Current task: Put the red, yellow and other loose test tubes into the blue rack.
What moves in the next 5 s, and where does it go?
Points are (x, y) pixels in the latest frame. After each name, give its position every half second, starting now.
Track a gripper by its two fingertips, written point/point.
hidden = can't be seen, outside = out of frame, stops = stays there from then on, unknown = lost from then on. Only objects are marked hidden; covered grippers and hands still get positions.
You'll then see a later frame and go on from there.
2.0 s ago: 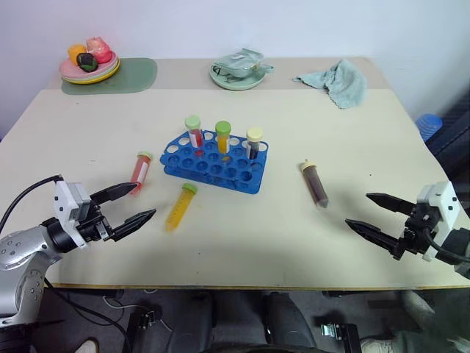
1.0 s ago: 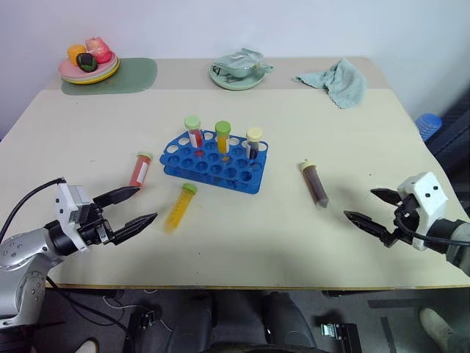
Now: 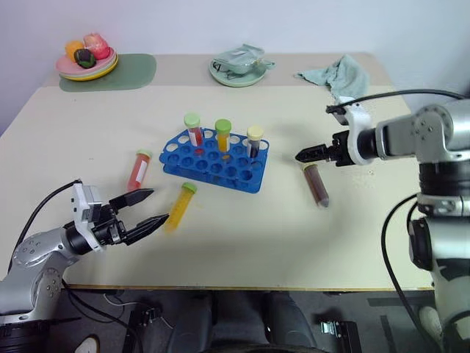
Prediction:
brown test tube with cream cap: (315, 184) (313, 182) (308, 180) (308, 179) (298, 178) (291, 183) (264, 154) (249, 123) (245, 128) (245, 144) (245, 149)
left gripper: (154, 190)/(170, 214) (155, 196)/(170, 219) (156, 197)/(172, 221) (156, 198)/(172, 223) (156, 195)/(173, 219) (157, 193)/(173, 218) (157, 193)/(173, 217) (157, 194)/(174, 217) (156, 190)/(174, 213) (154, 182)/(174, 207) (153, 174)/(173, 200)
right gripper: (295, 157)/(323, 149) (296, 168)/(312, 157) (293, 169)/(306, 157) (292, 170)/(304, 157) (281, 167)/(292, 157) (272, 171)/(283, 163) (248, 138)/(261, 131) (242, 102)/(264, 97) (238, 112)/(261, 106) (238, 130)/(260, 125) (239, 139)/(259, 134)

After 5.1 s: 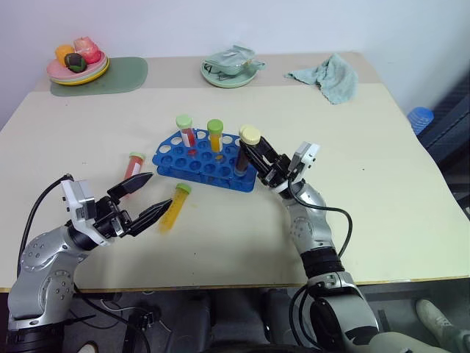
brown test tube with cream cap: (245, 150) (242, 161) (243, 163) (243, 165) (247, 166) stops
yellow test tube with green cap: (175, 208) (175, 208) (175, 208) (175, 208) (178, 207) (179, 207) (180, 206) (180, 206) (180, 206) (181, 205) (184, 181)
left gripper: (153, 173)/(173, 199) (152, 174)/(172, 199) (151, 171)/(173, 196) (151, 169)/(174, 191) (154, 166)/(178, 183) (169, 174)/(187, 188) (184, 182)/(196, 193) (184, 188)/(195, 197) (181, 192)/(192, 198) (183, 190)/(196, 195) (186, 162)/(199, 167)
right gripper: (239, 140)/(259, 135) (234, 153)/(254, 146) (238, 165)/(256, 154) (243, 179)/(258, 162) (261, 194)/(272, 173) (286, 213)/(293, 189) (311, 232)/(314, 205) (308, 222)/(313, 195) (299, 210)/(305, 182) (297, 207)/(302, 179) (293, 203)/(299, 175)

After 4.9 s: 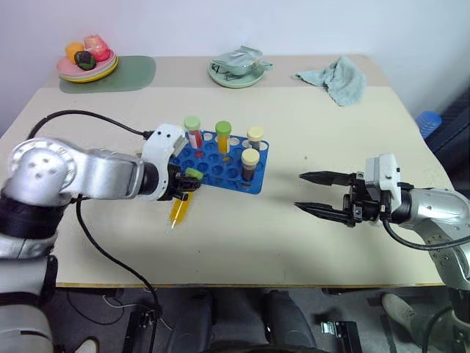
yellow test tube with green cap: (184, 198) (190, 136) (213, 137) (222, 150) (219, 151) (217, 153) (218, 163) stops
left gripper: (189, 180)/(201, 185) (181, 116)/(202, 120) (202, 121)/(223, 124) (214, 135)/(234, 138) (210, 136)/(230, 140) (209, 139)/(228, 143) (209, 151)/(234, 160) (192, 121)/(223, 138) (135, 121)/(144, 121) (142, 144)/(153, 156) (135, 155)/(147, 169)
right gripper: (294, 204)/(299, 176) (292, 198)/(299, 172) (293, 193)/(300, 168) (295, 193)/(303, 168) (296, 193)/(304, 169) (295, 193)/(303, 168) (295, 192)/(304, 168) (293, 190)/(302, 166) (285, 188)/(295, 165) (282, 189)/(291, 165) (283, 193)/(293, 169)

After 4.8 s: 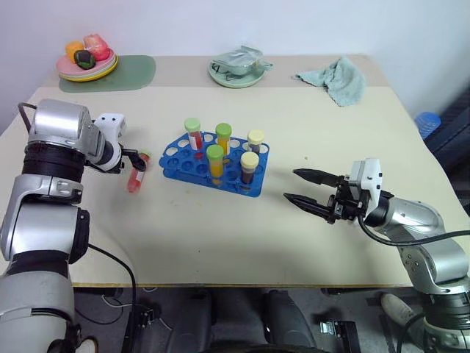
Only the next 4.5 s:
red test tube with pale green cap: (139, 171) (137, 171) (134, 171) (158, 153) (182, 134) (189, 133) (188, 144) (190, 150) (187, 155) (188, 156)
left gripper: (134, 154)/(145, 169) (135, 156)/(150, 168) (133, 160)/(145, 167) (154, 142)/(169, 148) (175, 123)/(193, 129) (182, 125)/(200, 130) (181, 136)/(199, 140) (182, 143)/(199, 147) (178, 149)/(207, 160) (152, 169)/(180, 188)
right gripper: (283, 194)/(292, 171) (283, 190)/(293, 168) (282, 190)/(292, 167) (285, 189)/(294, 165) (288, 187)/(297, 163) (292, 186)/(301, 163) (295, 187)/(305, 164) (298, 187)/(308, 163) (297, 187)/(307, 166) (307, 215)/(320, 196)

